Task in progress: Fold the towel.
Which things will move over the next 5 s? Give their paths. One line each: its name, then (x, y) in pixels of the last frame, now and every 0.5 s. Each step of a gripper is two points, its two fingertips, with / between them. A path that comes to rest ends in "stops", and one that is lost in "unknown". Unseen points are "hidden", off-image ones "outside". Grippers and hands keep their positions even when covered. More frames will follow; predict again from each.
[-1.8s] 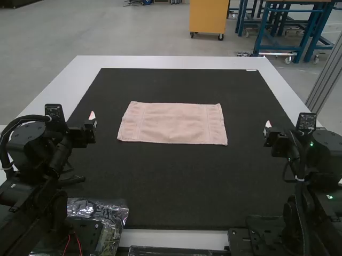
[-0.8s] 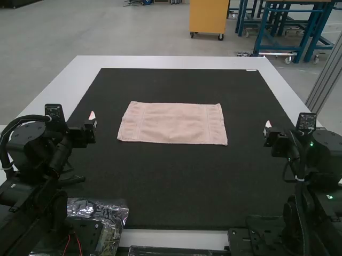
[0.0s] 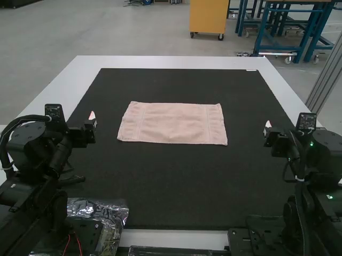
robot's left gripper: (60, 116)/(91, 115) (55, 106)/(88, 106) (40, 89)/(79, 93) (25, 29)/(70, 36) (76, 53)/(104, 53) (100, 91)/(122, 90) (106, 106)/(126, 106) (112, 109)/(130, 110) (115, 111)/(133, 112) (117, 111)/(131, 112) (129, 111)/(129, 111)
robot's right gripper: (270, 125)/(302, 125) (281, 105)/(315, 107) (298, 91)/(341, 91) (304, 39)/outside (255, 55)/(283, 53) (225, 96)/(245, 95) (209, 112)/(227, 109) (208, 115)/(226, 113) (212, 117)/(229, 115) (213, 115)/(225, 114) (219, 115)/(219, 115)

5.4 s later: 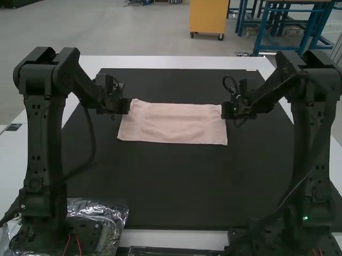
pink towel: (173, 123) (174, 122) (174, 123) (174, 127) (174, 131) (173, 132) (173, 132) (175, 133) (183, 133) (190, 130) (179, 130)
robot's left gripper: (129, 108)/(129, 108) (128, 102)/(128, 102) (125, 103)/(125, 103) (121, 112)/(121, 112) (117, 128)/(121, 128) (109, 123)/(128, 124) (108, 109)/(128, 108) (107, 103)/(127, 102) (99, 95)/(121, 95) (95, 94)/(117, 94) (92, 88)/(115, 89)
robot's right gripper: (222, 112)/(222, 112) (225, 108)/(225, 108) (227, 109)/(227, 109) (228, 120)/(228, 120) (224, 134)/(232, 135) (220, 131)/(237, 132) (216, 130)/(233, 131) (223, 136)/(224, 136) (249, 128)/(249, 128) (221, 120)/(221, 120) (185, 125)/(185, 125)

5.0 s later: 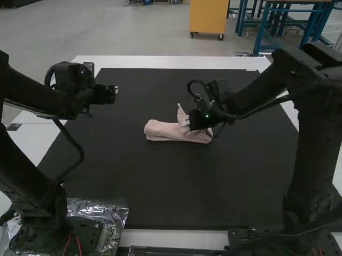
pink towel: (179, 130) (174, 129) stops
robot's left gripper: (92, 88)/(115, 89) (91, 92)/(114, 92) (91, 92)/(114, 92) (90, 91)/(113, 92) (82, 86)/(107, 87) (79, 76)/(106, 76) (69, 40)/(100, 43) (40, 11)/(80, 17) outside/(28, 14) outside/(31, 28) (40, 90)/(77, 91)
robot's right gripper: (185, 125)/(185, 125) (166, 123)/(166, 123) (149, 121)/(162, 118) (165, 104)/(165, 104) (164, 116)/(164, 116) (166, 129)/(166, 129) (187, 40)/(201, 41) outside outside (321, 33)/outside (275, 96)/(307, 96)

